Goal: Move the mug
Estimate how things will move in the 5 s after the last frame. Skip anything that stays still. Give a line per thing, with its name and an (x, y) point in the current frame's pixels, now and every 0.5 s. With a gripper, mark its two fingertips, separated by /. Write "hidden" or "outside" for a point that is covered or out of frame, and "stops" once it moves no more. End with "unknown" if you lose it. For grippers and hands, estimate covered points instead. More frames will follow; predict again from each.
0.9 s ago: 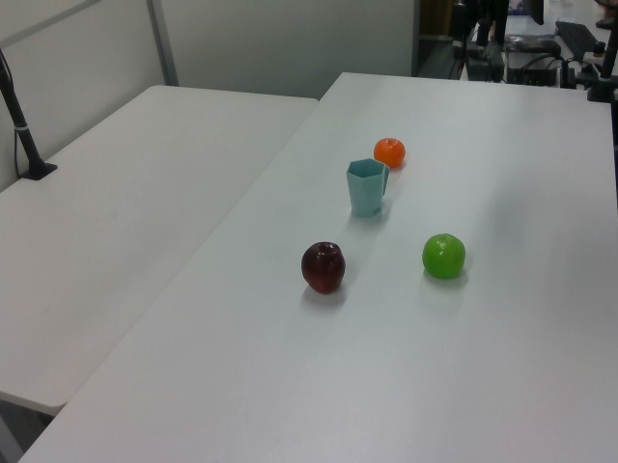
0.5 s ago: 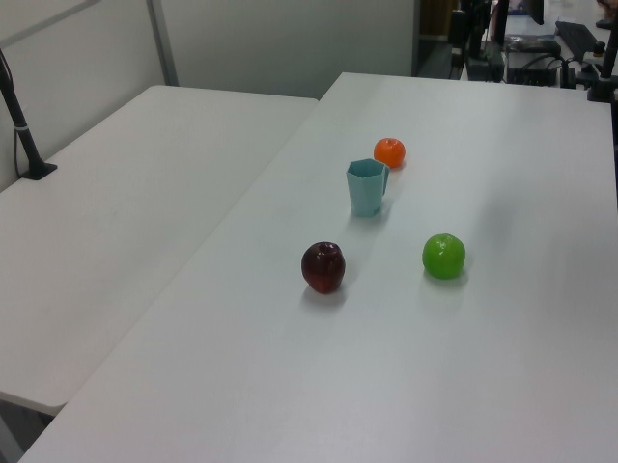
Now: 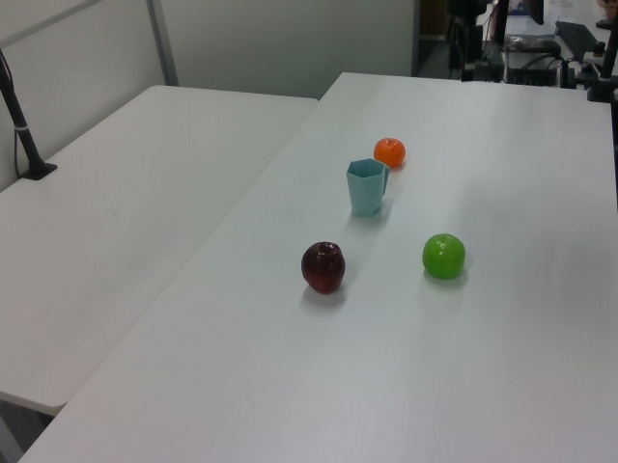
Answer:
teal hexagonal mug: (367, 186) (367, 186) (367, 186) (367, 186) (367, 186) (365, 186) (363, 186) (362, 186) (359, 182) (371, 165) (383, 162)
gripper: (453, 70)/(465, 82) (412, 109)/(434, 124) (389, 136)/(413, 153) (383, 145)/(406, 162) (379, 161)/(398, 175) (378, 169)/(388, 177) (379, 170)/(386, 175) (379, 170)/(386, 175) (379, 170)/(385, 175) (396, 146)/(400, 150) (407, 148)/(409, 152)

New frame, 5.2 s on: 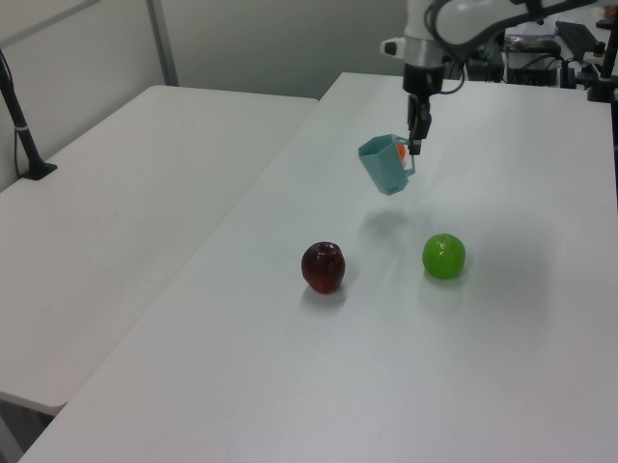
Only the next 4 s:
teal hexagonal mug: (386, 164) (419, 164) (442, 176) (447, 180) (454, 185) (461, 188) stops
gripper: (414, 149)/(415, 154) (448, 155)/(447, 160) (471, 167)/(470, 171) (478, 171)/(476, 175) (483, 178)/(482, 182) (490, 179)/(487, 190) (480, 133)/(476, 146) (473, 82)/(460, 99) (483, 67)/(467, 84)

